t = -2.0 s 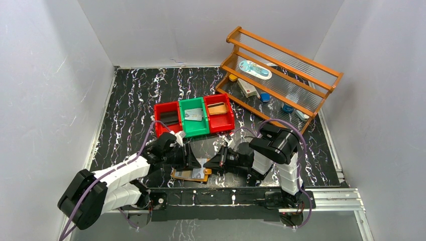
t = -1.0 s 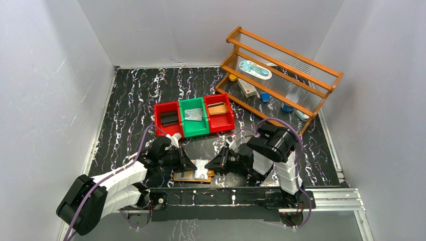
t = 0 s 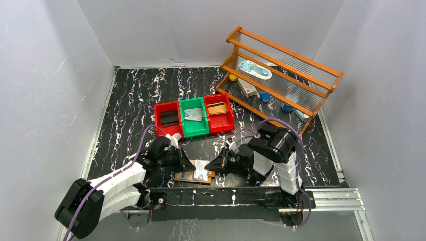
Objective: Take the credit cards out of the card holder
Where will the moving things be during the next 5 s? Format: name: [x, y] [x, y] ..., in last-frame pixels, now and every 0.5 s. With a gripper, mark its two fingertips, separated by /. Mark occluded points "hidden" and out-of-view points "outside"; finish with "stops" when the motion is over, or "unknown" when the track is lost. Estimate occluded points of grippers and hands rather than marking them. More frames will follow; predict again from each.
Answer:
silver credit card: [201, 170] [198, 168] [199, 167] [200, 166] [200, 166] [193, 158] [191, 152] [202, 148] [204, 148] [204, 148] [208, 147]
left gripper: [196, 169]/[195, 170] [195, 166]/[193, 167] [195, 165]/[194, 166] [197, 164]/[195, 166] [199, 166]/[198, 167] [191, 160]/[190, 161] [190, 155]/[189, 156] [200, 152]/[199, 153] [202, 151]/[201, 152] stops
right gripper: [205, 167]/[206, 168] [206, 167]/[208, 169] [208, 160]/[211, 163] [207, 160]/[211, 163] [204, 164]/[208, 166] [202, 154]/[208, 157] [207, 152]/[213, 156] [205, 148]/[209, 151] [205, 147]/[207, 149] [206, 146]/[207, 148] [209, 146]/[210, 148]

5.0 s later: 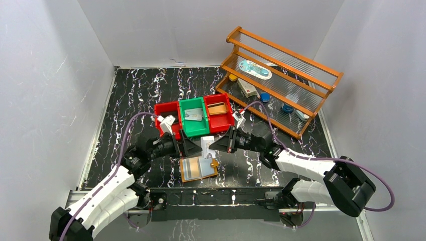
silver credit card: [208, 147] [210, 141] [206, 128] [203, 114] [198, 110] hidden hidden hidden [193, 114] stops
left gripper: [202, 148]/[198, 152] [190, 145]/[185, 152] [184, 144]/[179, 153] [177, 143]/[174, 153] [172, 139]/[170, 147] [170, 138]/[168, 147] stops
right gripper: [209, 146]/[210, 148] [210, 141]/[211, 142] [207, 127]/[208, 129] [203, 114]/[205, 116] [198, 109]/[199, 111] [191, 113]/[193, 115] [186, 117]/[187, 119] [185, 117]/[187, 122] [187, 113]/[191, 123] [188, 137]/[192, 146] [184, 159]/[189, 166]

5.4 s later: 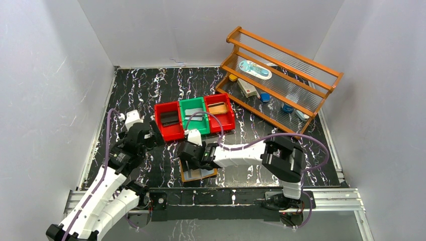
gold credit card: [193, 168] [193, 168] [195, 168] [196, 167] [197, 167] [198, 167] [201, 167] [207, 167] stops
left gripper: [164, 137]/[162, 146] [164, 137]/[162, 146] [172, 140]/[169, 148] [187, 150]/[182, 156] [192, 160]/[187, 163] [196, 165]/[192, 168] [200, 167]/[196, 169] [208, 164]/[204, 165] [205, 158]/[202, 161] [205, 158]/[201, 160] [207, 164]/[204, 165]
right gripper: [182, 164]/[188, 170] [182, 164]/[187, 169] [186, 163]/[190, 167] [190, 161]/[194, 165] [190, 161]/[195, 165] [191, 159]/[197, 163] [195, 156]/[201, 161] [204, 153]/[210, 159] [208, 155]/[213, 160] [210, 163]/[213, 166] [210, 165]/[214, 168]

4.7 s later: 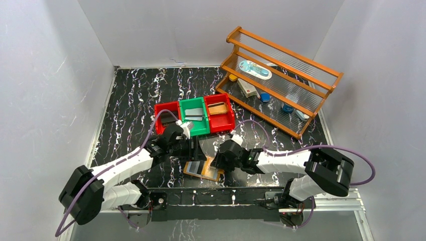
gold credit card: [209, 167] [208, 166] [207, 166] [207, 166] [204, 165] [204, 165] [205, 165] [203, 158] [199, 148] [199, 144] [202, 145]
left gripper: [206, 159]/[202, 161] [207, 165]/[204, 167] [206, 167]/[204, 168] [204, 168]/[202, 169] [201, 167]/[200, 168] [201, 167]/[200, 168] [203, 168]/[202, 169] [202, 162]/[200, 163] [198, 151]/[196, 153] [198, 147]/[196, 148] [200, 148]/[199, 150]
right gripper: [210, 165]/[214, 167] [210, 165]/[214, 168] [209, 165]/[213, 168] [210, 165]/[213, 168] [211, 165]/[214, 168] [207, 164]/[211, 166] [207, 165]/[211, 168] [207, 162]/[212, 166] [209, 156]/[215, 162] [210, 152]/[216, 158] [209, 151]/[213, 156]

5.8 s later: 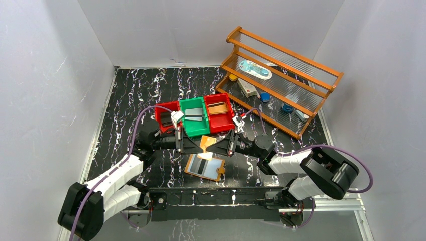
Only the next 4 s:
gold credit card: [207, 147] [208, 147] [217, 137] [221, 118] hidden hidden hidden hidden hidden
left gripper: [204, 151]/[202, 152] [205, 150]/[203, 152] [196, 143]/[189, 150] [186, 139]/[180, 149] [183, 138]/[177, 149] stops
right gripper: [206, 148]/[208, 151] [207, 148]/[209, 149] [216, 138]/[217, 140] [220, 119]/[221, 121] [217, 113]/[219, 115] [213, 112]/[215, 114] [209, 111]/[211, 113] [209, 110]/[212, 117] [207, 109]/[213, 117]

